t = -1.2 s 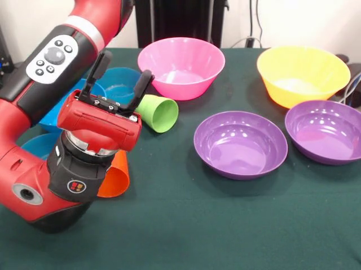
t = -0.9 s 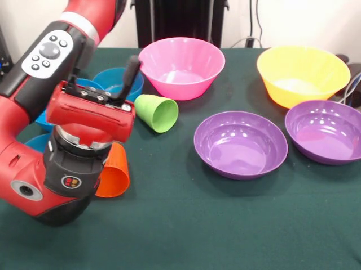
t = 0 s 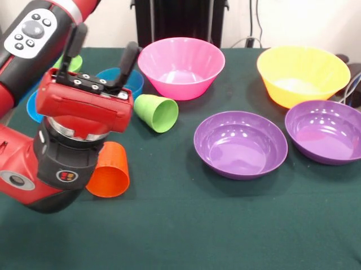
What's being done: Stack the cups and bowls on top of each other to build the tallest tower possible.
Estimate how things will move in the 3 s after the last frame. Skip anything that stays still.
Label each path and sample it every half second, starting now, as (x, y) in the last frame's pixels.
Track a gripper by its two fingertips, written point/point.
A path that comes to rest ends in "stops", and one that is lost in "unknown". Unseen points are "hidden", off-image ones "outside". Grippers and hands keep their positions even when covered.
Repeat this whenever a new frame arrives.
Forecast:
gripper: (134, 43)/(96, 29) (156, 47)/(125, 34) (165, 45)/(141, 31) (189, 48)/(175, 33) (197, 45)/(186, 29) (206, 71)/(197, 58) (200, 103)/(193, 94)

